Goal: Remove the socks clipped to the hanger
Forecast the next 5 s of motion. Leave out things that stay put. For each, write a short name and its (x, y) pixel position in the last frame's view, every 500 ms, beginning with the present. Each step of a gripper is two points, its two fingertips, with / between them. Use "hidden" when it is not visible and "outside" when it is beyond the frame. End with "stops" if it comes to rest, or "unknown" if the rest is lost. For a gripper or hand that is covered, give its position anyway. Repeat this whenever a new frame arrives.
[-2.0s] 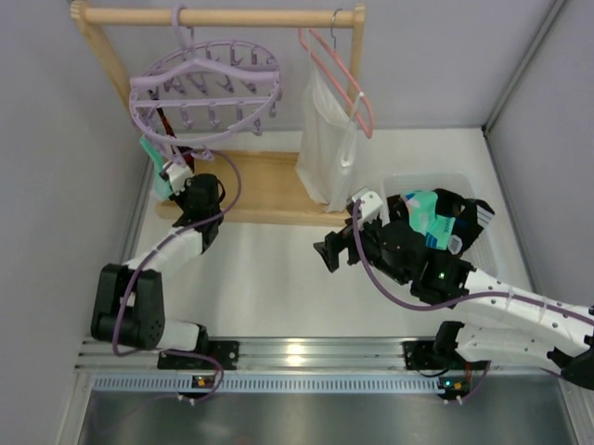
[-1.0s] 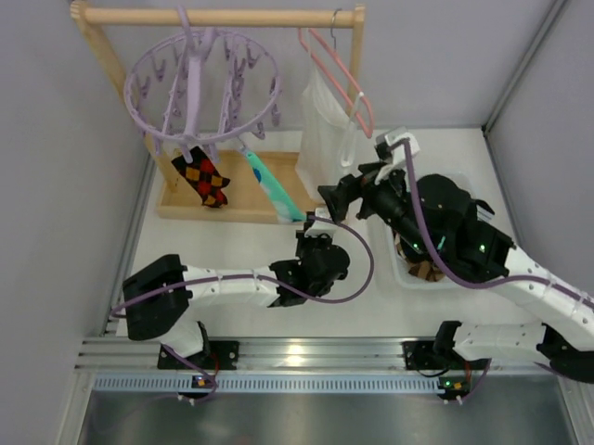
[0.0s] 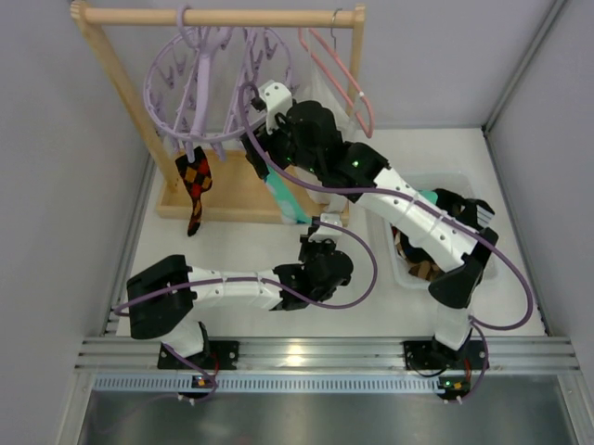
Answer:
teal sock: (283, 190) (287, 190) (290, 193) (292, 208) (310, 249) (350, 278) (416, 262) (452, 239) (447, 240) (445, 240) (441, 236)
red and black argyle sock: (195, 184) (222, 185) (220, 188) (208, 185) (220, 187) (250, 183) (249, 183) (247, 183) (239, 183) (237, 184) (233, 184)
purple round clip hanger: (218, 86) (204, 88) (205, 90) (215, 87) (209, 87) stops
robot's left gripper: (313, 229)/(313, 229) (315, 231)/(315, 231) (317, 233)/(317, 233) (320, 236)/(320, 236) (325, 246)/(325, 246) (346, 266)/(346, 266) (418, 264)/(418, 264) (466, 216)/(466, 216) (437, 226)/(437, 226) (426, 228)/(439, 236) (406, 207)/(437, 223)
robot's right gripper: (246, 158)/(273, 136) (236, 156)/(259, 135) (240, 153)/(260, 135) (246, 142)/(250, 138) (242, 158)/(262, 141) (312, 178)/(345, 150) (449, 187)/(493, 174) (450, 190)/(495, 180) (445, 195)/(488, 184) stops

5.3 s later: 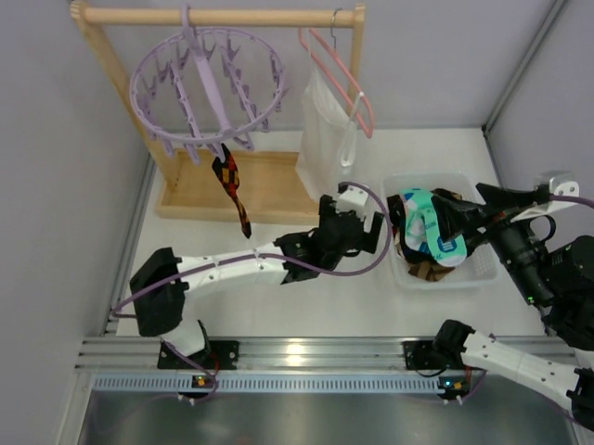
red and black argyle sock: (231, 184) (230, 183) (226, 180) (228, 180) (252, 183) hidden hidden hidden (304, 225) (317, 243) (357, 265)
robot's left gripper: (342, 216)/(376, 227) (255, 235)/(288, 236) (221, 216)/(248, 208) (238, 208)/(238, 208) (275, 219)/(275, 219) (305, 218)/(305, 218) (313, 220)/(313, 220) (318, 222)/(318, 222) (315, 230)/(315, 230) (312, 239)/(312, 239) (348, 266)/(348, 266)
robot's right gripper: (435, 193)/(478, 182) (409, 192)/(450, 179) (375, 195)/(413, 178) (351, 195)/(386, 176) (272, 160)/(304, 139) (234, 171)/(265, 147) (246, 158)/(272, 136) (244, 145)/(262, 130) (250, 130)/(258, 125) (254, 166)/(282, 144) (401, 186)/(444, 175)

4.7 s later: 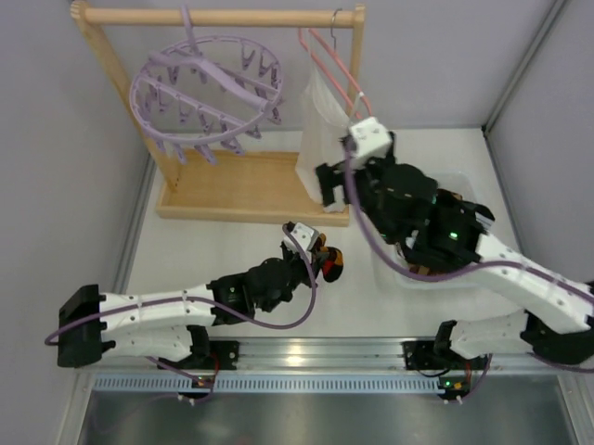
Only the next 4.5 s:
red and black argyle sock: (328, 260) (388, 260) (451, 225) (438, 212) (432, 212) (428, 212) stops
robot's left gripper: (327, 253)/(327, 253) (398, 256)/(398, 256) (450, 208)/(450, 208) (432, 215)/(432, 215) (427, 203)/(443, 216) (379, 196)/(408, 213) (243, 221)/(277, 220) (180, 230)/(217, 223) (154, 241)/(190, 229) (153, 241)/(189, 229)
robot's right gripper: (317, 167)/(357, 148) (441, 203)/(483, 198) (477, 212)/(516, 209) (460, 220)/(498, 214) (452, 221)/(491, 213) (450, 217)/(490, 210) (383, 224)/(422, 217) (419, 221)/(458, 222) (430, 227)/(471, 226) (433, 229)/(475, 228)

